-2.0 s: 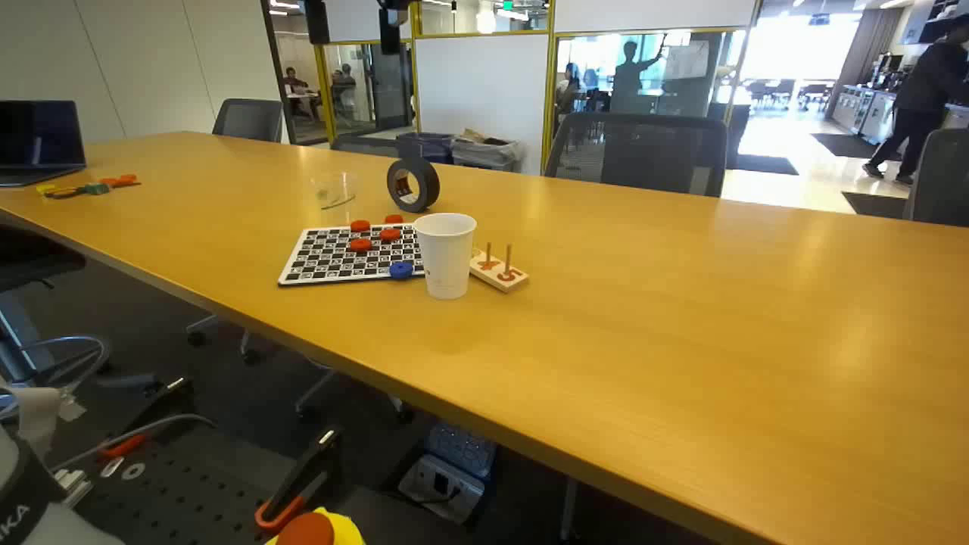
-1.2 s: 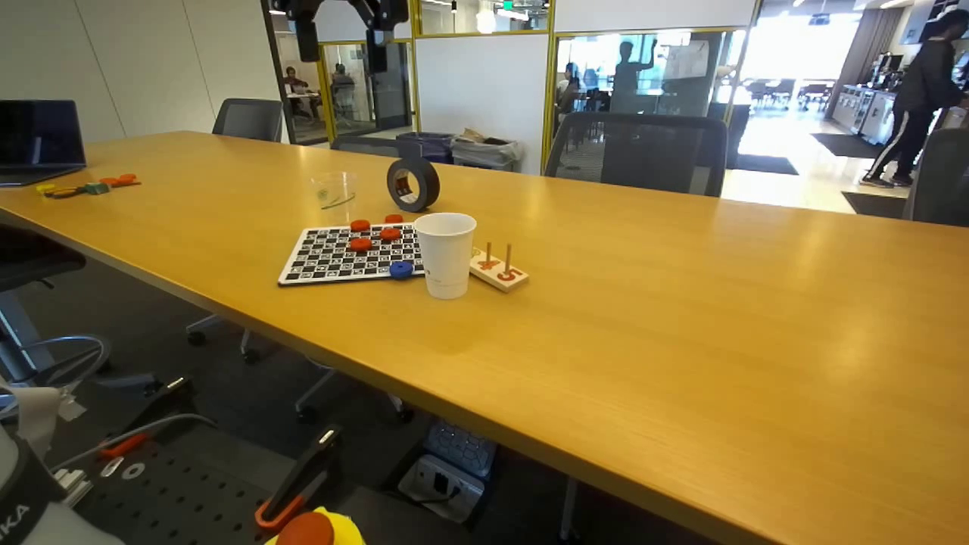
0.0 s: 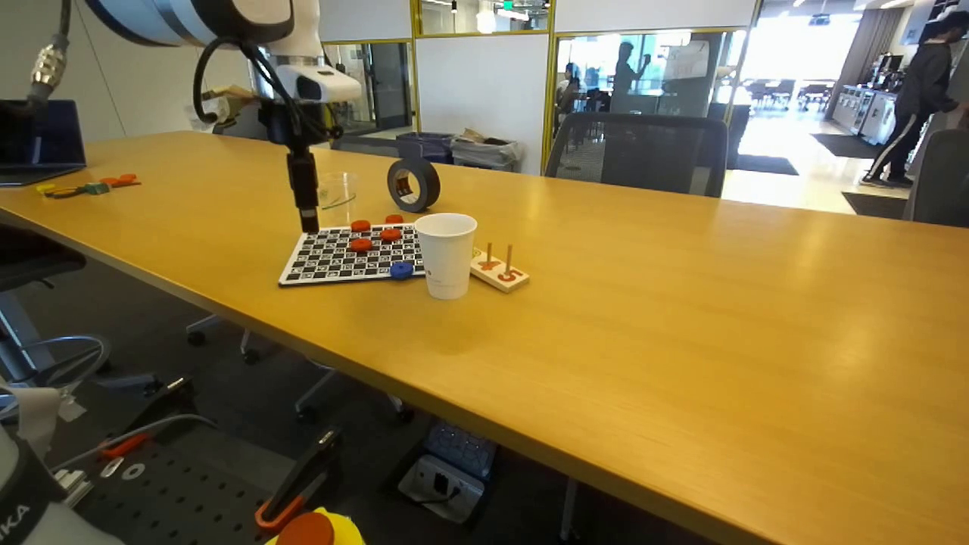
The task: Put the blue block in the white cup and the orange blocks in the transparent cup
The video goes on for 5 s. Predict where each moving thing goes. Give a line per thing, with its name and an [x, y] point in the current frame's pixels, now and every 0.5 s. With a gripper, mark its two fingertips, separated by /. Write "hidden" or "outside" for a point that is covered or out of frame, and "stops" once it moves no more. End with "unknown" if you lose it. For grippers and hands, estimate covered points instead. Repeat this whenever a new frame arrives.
gripper: [312, 229]/[307, 208] [343, 267]/[354, 244] [379, 277]/[390, 250] [394, 282]/[405, 254] [393, 276]/[401, 250] [389, 276]/[396, 252] [386, 284]/[394, 259] [389, 284]/[398, 258] [397, 284]/[407, 257] [401, 281]/[409, 259] [404, 276]/[408, 263]

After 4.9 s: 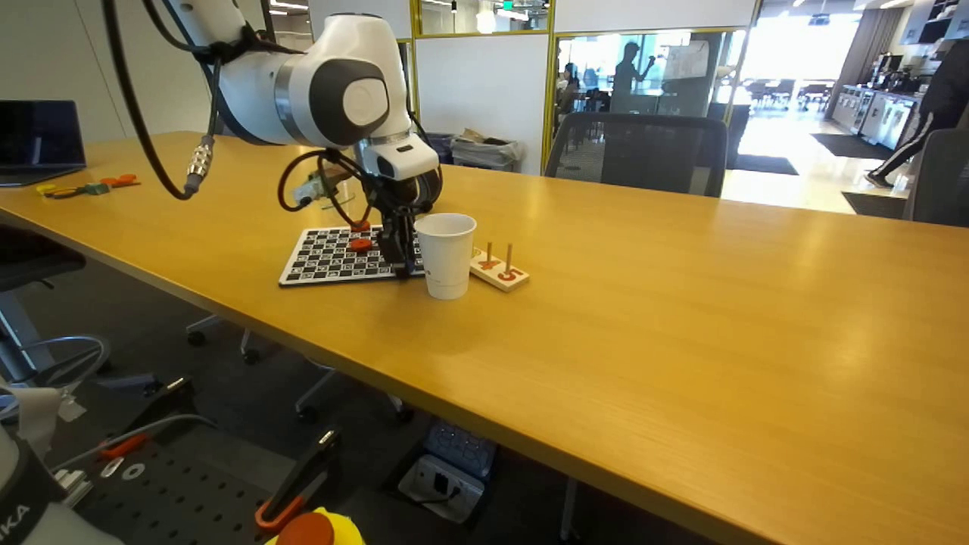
blue round block: [403, 269] [399, 264] [390, 237] [393, 213] [405, 206] [420, 207] [430, 212] hidden hidden hidden hidden
gripper: [404, 277]/[409, 263] [402, 276]/[406, 263] [394, 246]/[394, 234] [398, 223]/[398, 213] [408, 213]/[408, 204] [426, 214]/[426, 206] [438, 222]/[439, 214] [442, 222]/[443, 207] [415, 188]/[401, 178] [394, 189]/[364, 181] [382, 225]/[344, 214]

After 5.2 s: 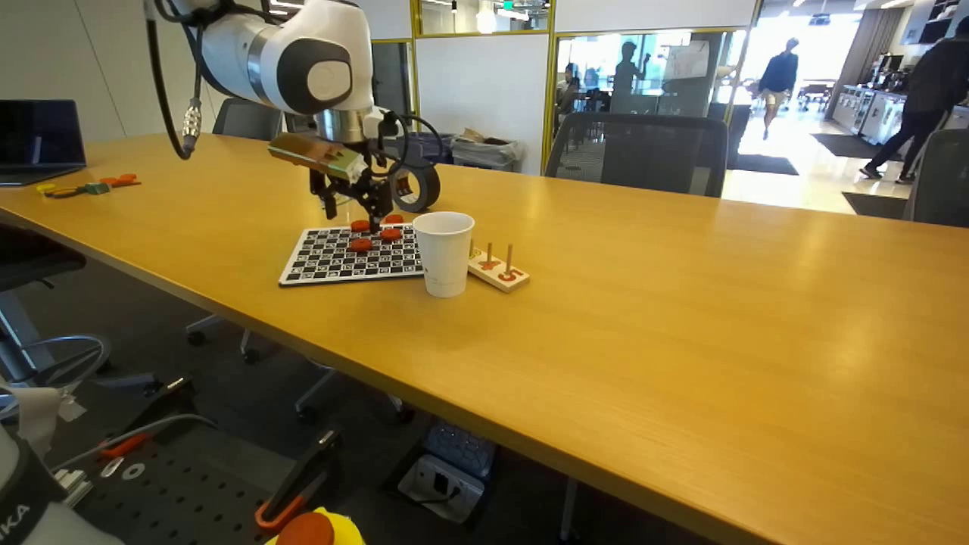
orange round block: [360, 245] [360, 245] [360, 245] [360, 245] [360, 245] [360, 245] [364, 246] [370, 237] [374, 208] [375, 172] [361, 167]
gripper: [374, 231]/[333, 219] [381, 235]/[342, 221] [374, 238]/[336, 224] [375, 247]/[342, 232] [376, 252]/[345, 236] [380, 253]/[349, 237] [380, 254]/[358, 243] [380, 247]/[367, 241] [395, 201]/[381, 197] [387, 174]/[371, 170] [374, 169]/[356, 166]

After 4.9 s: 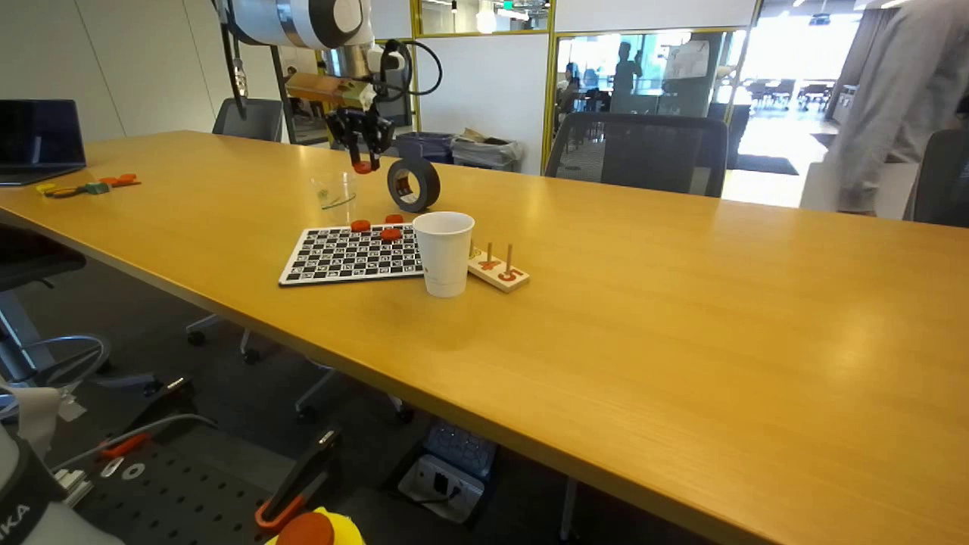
orange round block: [363, 167] [349, 171] [343, 171] [343, 205] [339, 224] stops
gripper: [375, 169]/[358, 166] [362, 172]/[344, 169] [356, 172]/[337, 170] [365, 171]/[335, 169] [389, 161]/[348, 164] [396, 189]/[362, 188] [393, 217]/[364, 208] [397, 230]/[370, 217] [402, 235]/[377, 221] [403, 240]/[379, 224] [402, 242]/[390, 234]

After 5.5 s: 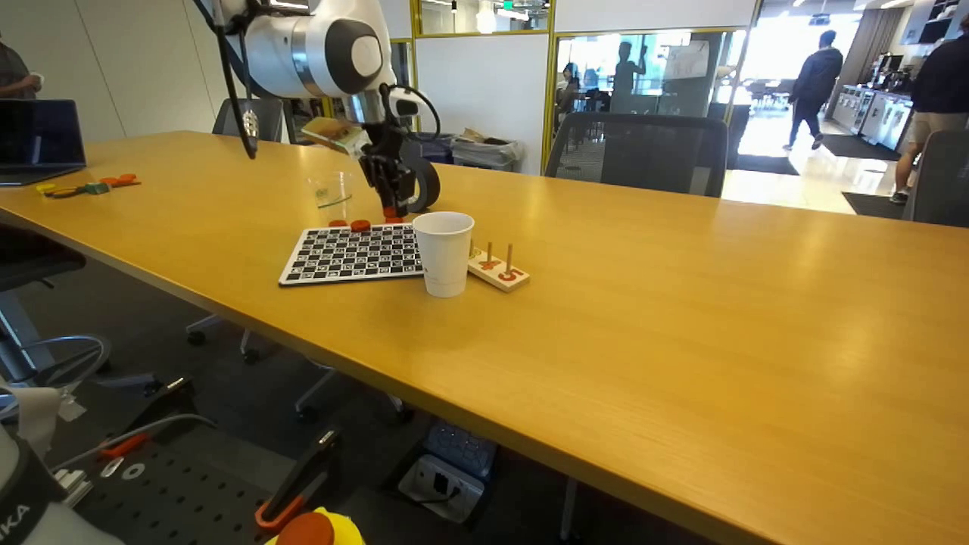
orange round block: [392, 210] [368, 183] [344, 156] [343, 174] [342, 193] [342, 206] [342, 218] stops
gripper: [402, 216]/[390, 211] [379, 168]/[364, 166] [355, 159]/[337, 157] [354, 171]/[335, 170] [352, 175]/[330, 173] [371, 168]/[329, 166] [377, 168]/[335, 171] [371, 186]/[327, 188] [379, 206]/[335, 205] [375, 220]/[330, 218] [375, 223]/[331, 221]

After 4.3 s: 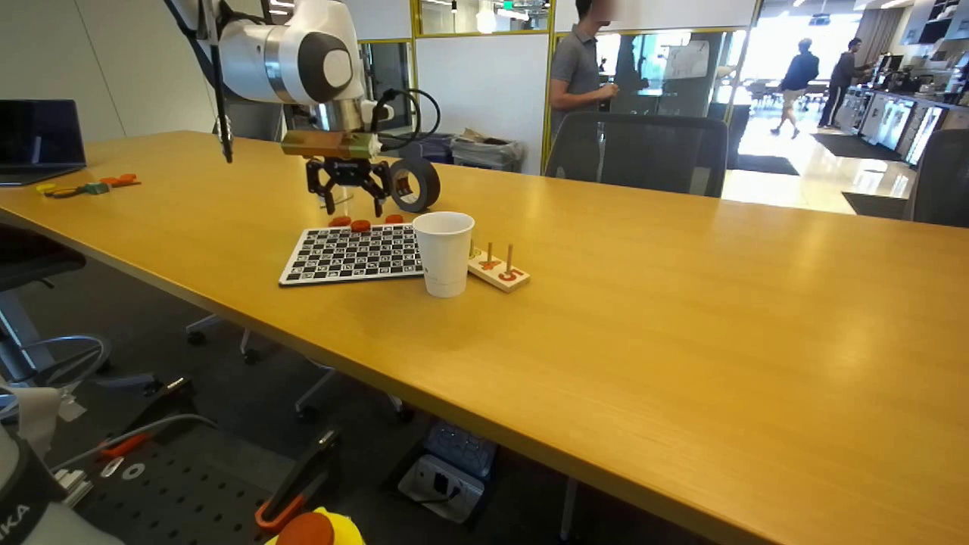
orange round block: [360, 226] [360, 226] [360, 226] [361, 226] [365, 226] [369, 218] [371, 179] [358, 161] [339, 163] [343, 183] [347, 202]
gripper: [377, 215]/[334, 213] [374, 222]/[329, 220] [377, 222]/[333, 220] [384, 225]/[340, 223] [381, 227]/[356, 225] [383, 222]/[365, 221] [392, 175]/[373, 176] [371, 160]/[352, 160] [351, 163]/[332, 163] [354, 168]/[327, 168] [383, 158]/[340, 160]

